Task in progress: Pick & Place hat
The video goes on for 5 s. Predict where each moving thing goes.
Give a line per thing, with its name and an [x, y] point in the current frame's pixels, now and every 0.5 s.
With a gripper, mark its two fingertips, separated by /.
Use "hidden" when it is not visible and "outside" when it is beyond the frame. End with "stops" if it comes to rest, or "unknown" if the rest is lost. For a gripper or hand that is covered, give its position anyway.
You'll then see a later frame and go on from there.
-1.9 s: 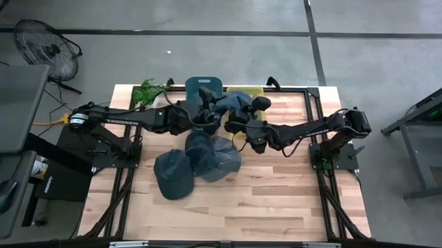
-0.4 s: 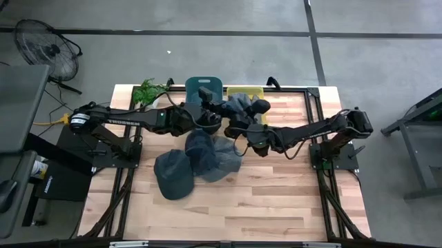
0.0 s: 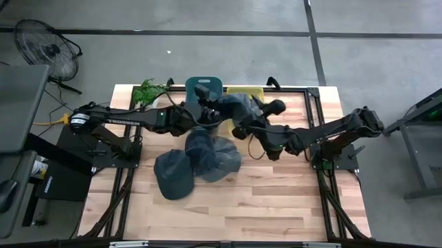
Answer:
blue denim cap: [232, 107] [211, 93] [206, 90] [206, 93] [206, 98] [206, 104] [205, 106] [204, 108] stops
robot's left gripper: [218, 95]/[218, 95] [205, 77]/[205, 77] [200, 73]/[200, 73] [204, 79]/[204, 79] [203, 92]/[203, 92] [202, 99]/[202, 99] [202, 106]/[202, 106] [202, 110]/[202, 111] [200, 101]/[200, 109] [200, 96]/[200, 106] [198, 108]/[199, 117]
robot's right gripper: [242, 104]/[252, 96] [251, 112]/[262, 105] [252, 113]/[263, 106] stops

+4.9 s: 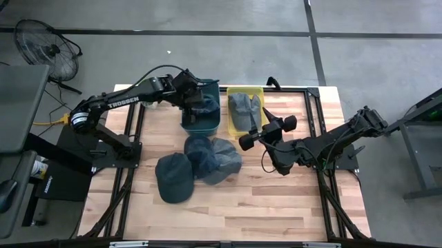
gray cap: [221, 161] [221, 161] [221, 161] [221, 161] [221, 161] [221, 161] [221, 161] [221, 161] [221, 161] [224, 161] [234, 158]
blue denim cap: [201, 156] [201, 156] [201, 156] [201, 156] [201, 156] [201, 156] [201, 156] [201, 156] [201, 156] [204, 157] [211, 158]
robot's left gripper: [199, 105]/[200, 115] [198, 115]/[199, 124] [202, 119]/[202, 127] stops
robot's right gripper: [251, 113]/[262, 108] [241, 131]/[249, 126] [245, 152]/[253, 148] [244, 163]/[249, 161] [242, 164]/[247, 161] [235, 163]/[240, 161] [230, 167]/[236, 164] [227, 164]/[232, 163] [230, 165]/[230, 165] [230, 165]/[231, 165] [246, 163]/[246, 163]

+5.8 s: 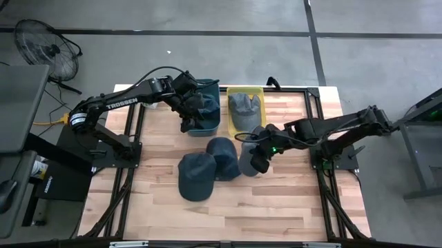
gray cap: [253, 152] [250, 154] [249, 140] [250, 129] [249, 130] [247, 131] [245, 130] [244, 129] [244, 127] [244, 125] [247, 112]
robot's left gripper: [202, 120]/[202, 128] [214, 122]/[211, 129] [217, 129]/[213, 134] [226, 129]/[221, 133] [230, 125]/[226, 130] [231, 130]/[225, 134] [229, 134]/[223, 137] [230, 133]/[228, 134] [229, 133]/[229, 133] [229, 133]/[229, 134] [234, 126]/[234, 126]
robot's right gripper: [250, 153]/[250, 153] [251, 155]/[251, 155] [251, 141]/[251, 141] [257, 127]/[257, 127] [257, 130]/[257, 130] [254, 128]/[254, 128] [254, 130]/[254, 130] [255, 127]/[255, 127] [255, 127]/[255, 124] [267, 117]/[269, 107] [268, 115]/[271, 103]

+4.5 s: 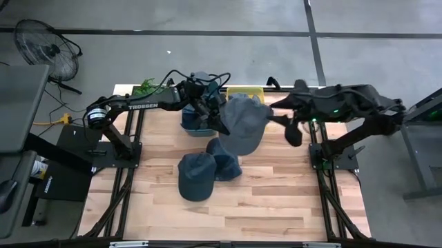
gray cap: [244, 125] [247, 112] [249, 99] [247, 91] [248, 89] [247, 92] [246, 94] [244, 95] [244, 93] [250, 91] [255, 94]
robot's left gripper: [229, 133]/[229, 134] [234, 126]/[234, 126] [240, 106]/[240, 106] [240, 96]/[239, 96] [239, 95]/[238, 95] [237, 95]/[237, 95] [238, 96]/[237, 96] [238, 100]/[237, 100] [240, 99]/[237, 100] stops
robot's right gripper: [267, 117]/[269, 107] [268, 115]/[271, 103] [263, 122]/[267, 112] [258, 125]/[261, 116] [255, 122]/[259, 113] [254, 112]/[258, 104] [255, 106]/[255, 105] [254, 108]/[254, 107] [260, 101]/[260, 101] [272, 89]/[272, 89] [278, 87]/[278, 86]

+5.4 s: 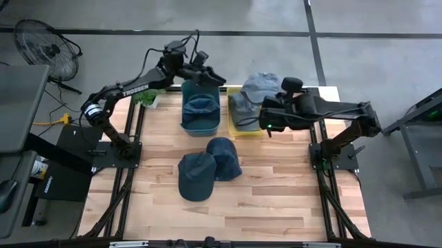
gray cap: [260, 96] [249, 101] [245, 105] [247, 108] stops
robot's left gripper: [226, 82]/[223, 84] [222, 91]/[216, 94] [225, 106]/[218, 109] [228, 112]/[221, 115] [228, 111]/[222, 114] [228, 111]/[222, 114] [228, 111]/[222, 114] [228, 112]/[222, 115] [228, 112]/[222, 115] [226, 114]/[220, 118] [225, 117]/[218, 120]
robot's right gripper: [277, 96]/[277, 95] [260, 101]/[260, 101] [256, 103]/[256, 103] [260, 109]/[260, 109] [258, 113]/[258, 112] [256, 120]/[256, 116] [257, 127]/[258, 119] [253, 123]/[256, 119] [253, 123]/[253, 123] [251, 128]/[251, 128] [252, 129]/[252, 129]

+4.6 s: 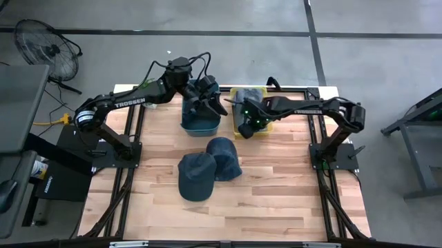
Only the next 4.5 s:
robot's left gripper: [226, 115]/[220, 118] [224, 118]/[217, 120] [210, 115]/[206, 120] [197, 131]/[196, 138] [190, 150]/[190, 157] [185, 156]/[188, 161] stops
robot's right gripper: [251, 129]/[251, 129] [252, 128]/[252, 128] [251, 124]/[251, 124] [246, 126]/[246, 126] [253, 142]/[253, 142] [254, 156]/[254, 156] [242, 163]/[242, 162] [223, 167]/[225, 160] [213, 163]/[215, 156] [213, 164]/[215, 157]

